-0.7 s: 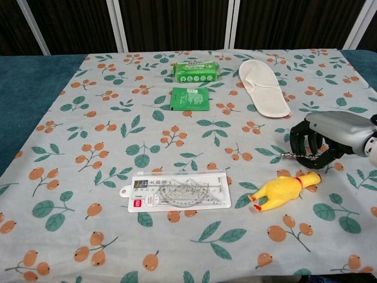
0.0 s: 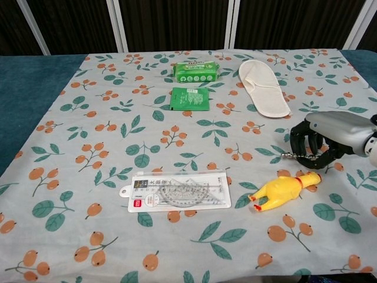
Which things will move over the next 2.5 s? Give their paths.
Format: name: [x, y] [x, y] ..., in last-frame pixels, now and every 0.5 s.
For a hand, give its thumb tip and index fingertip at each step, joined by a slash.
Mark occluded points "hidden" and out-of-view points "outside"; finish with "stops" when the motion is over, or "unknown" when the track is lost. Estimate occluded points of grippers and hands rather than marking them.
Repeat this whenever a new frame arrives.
small twisted metal drill bit: [300, 156] [301, 153] [302, 128] [280, 101] [223, 96] [205, 108]
five-fingered robot hand: [299, 159]/[300, 153] [300, 156]/[300, 150] [301, 131]/[303, 125] [282, 104]/[282, 98] [227, 99]/[224, 93] [210, 110]/[207, 105]

